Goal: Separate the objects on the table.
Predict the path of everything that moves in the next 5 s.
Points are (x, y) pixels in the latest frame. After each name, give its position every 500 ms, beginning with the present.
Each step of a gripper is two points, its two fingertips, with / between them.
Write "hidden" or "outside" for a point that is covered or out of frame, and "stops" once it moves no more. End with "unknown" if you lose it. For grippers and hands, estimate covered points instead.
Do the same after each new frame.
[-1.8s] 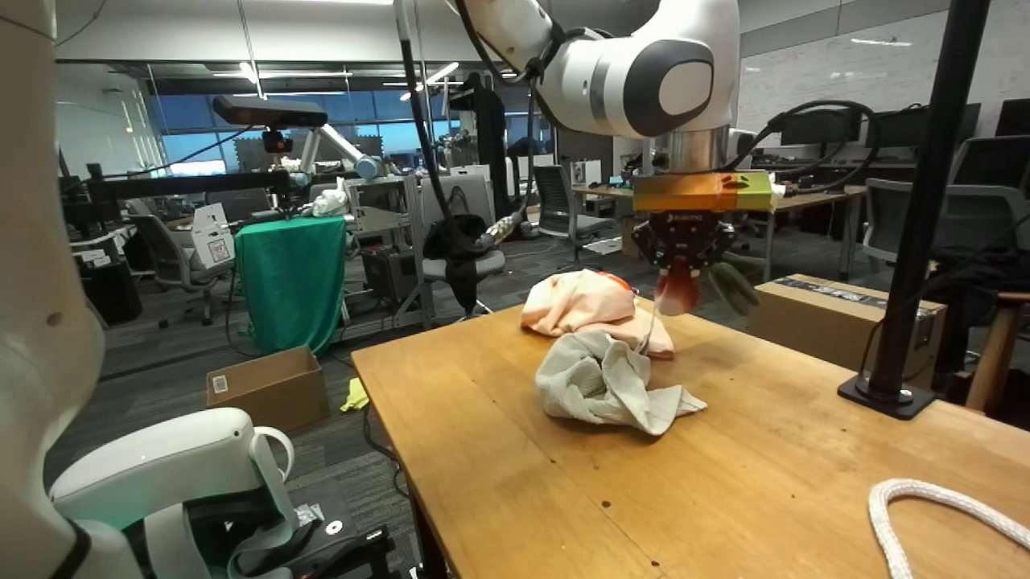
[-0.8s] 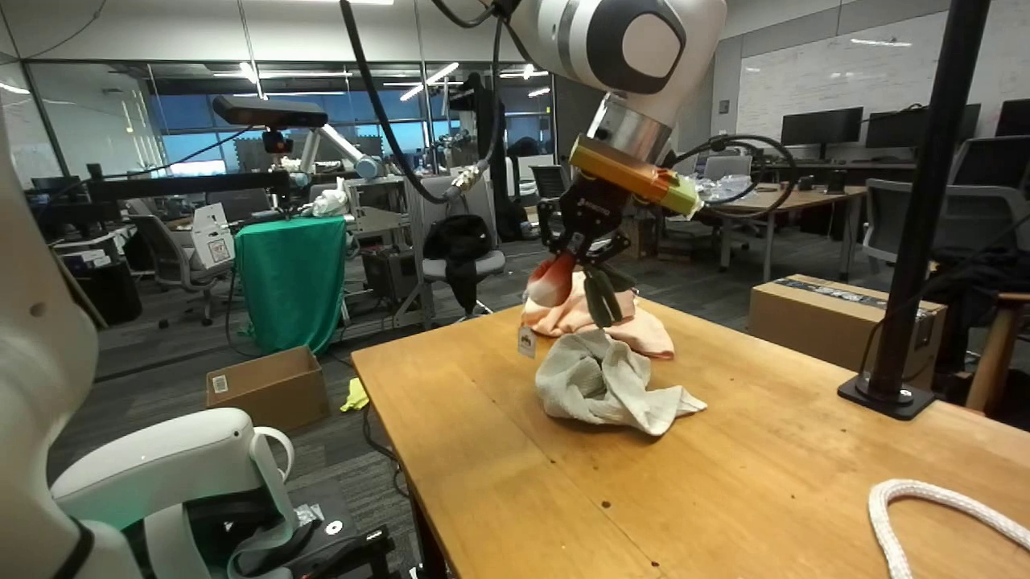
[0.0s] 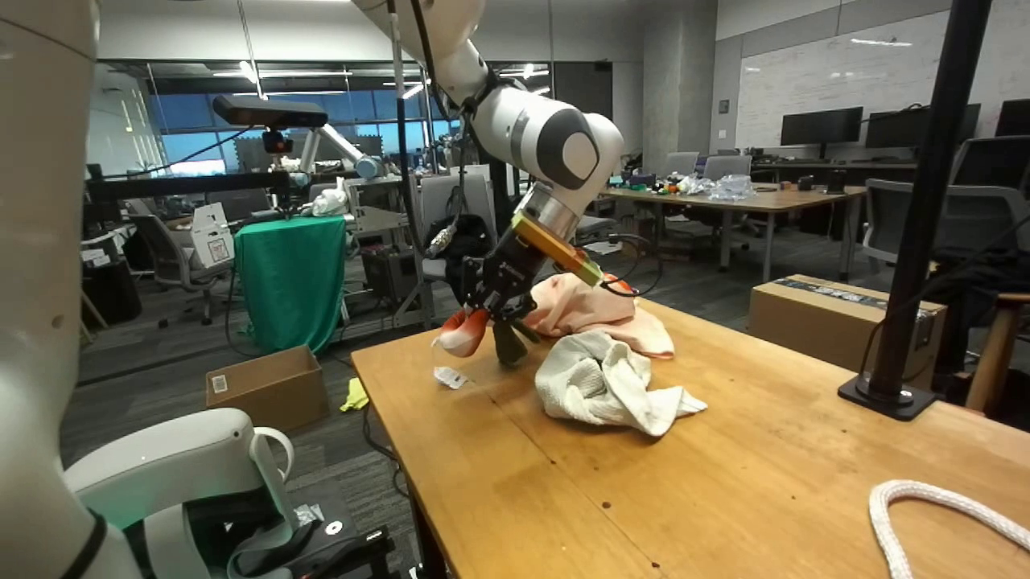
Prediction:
red plush radish: (481, 335) (474, 335) (465, 333) (451, 337) (437, 343) (445, 376) stops
gripper: (472, 337)/(464, 332) (464, 340)/(456, 335) (454, 334)/(447, 328) (440, 335)/(433, 327) (425, 344)/(416, 333) (462, 359)/(428, 325) (522, 365)/(473, 332) (574, 333)/(519, 311) (604, 322)/(544, 312) (653, 351)/(591, 355) (660, 363)/(599, 367)

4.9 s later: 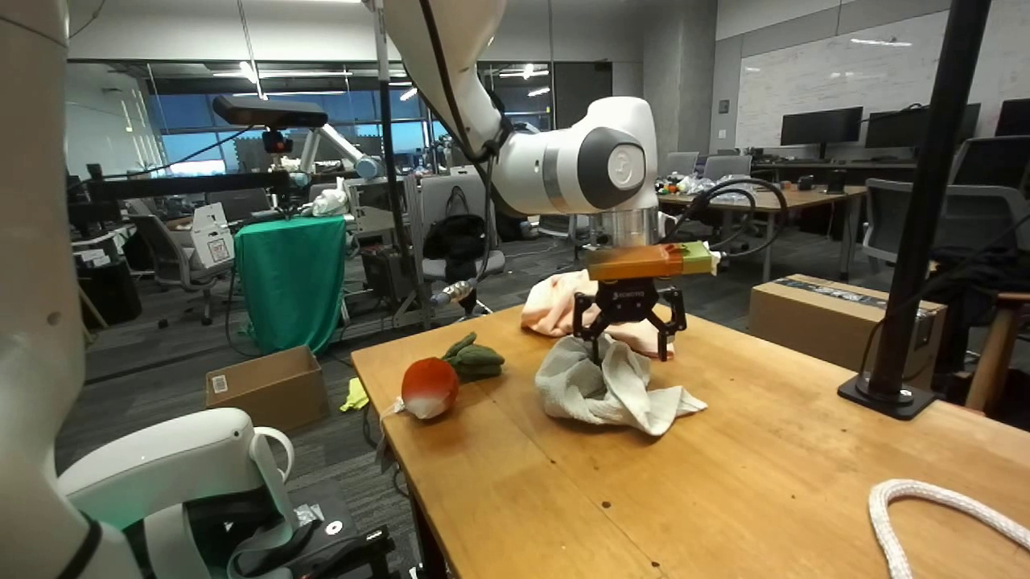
white towel: (608, 386) (610, 387) (613, 388) (648, 388) (682, 393) (706, 400) (715, 407) (706, 416) (678, 419) (653, 422) (645, 430)
gripper: (660, 359)/(599, 364) (659, 378)/(603, 379) (655, 391)/(633, 391) (675, 382)/(671, 382) (718, 374)/(714, 374) (741, 366)/(737, 367) (740, 354)/(736, 354) (715, 348)/(711, 348) (674, 340)/(670, 340) (645, 340)/(641, 340) (643, 358)/(639, 358)

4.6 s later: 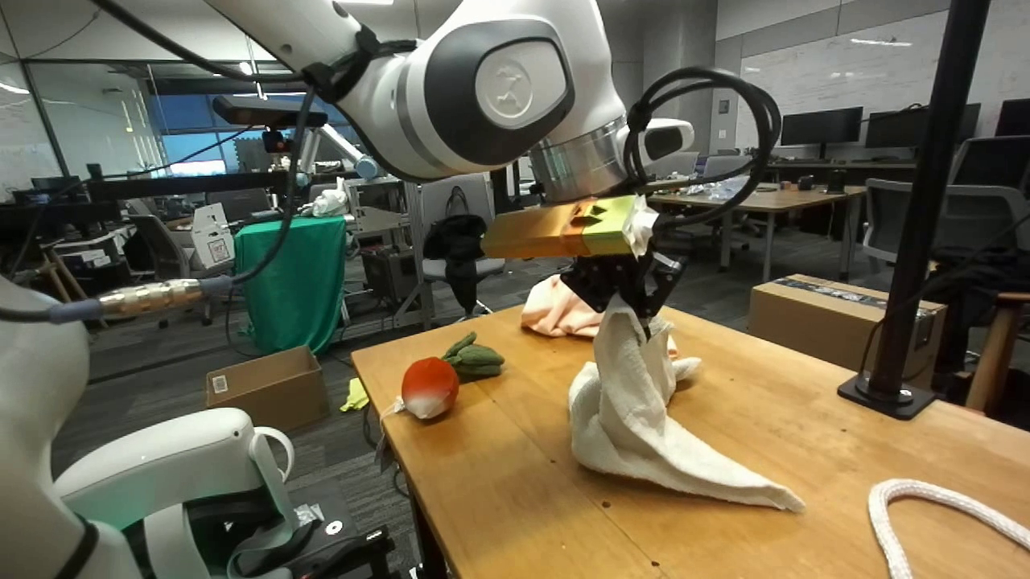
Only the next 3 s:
white towel: (649, 423) (644, 432) (646, 441) stops
gripper: (643, 341)/(638, 341) (645, 364)/(641, 363) (633, 408)/(629, 407) (633, 435)/(599, 419) (685, 402)/(602, 370) (703, 274)/(605, 259) (751, 203)/(635, 199)

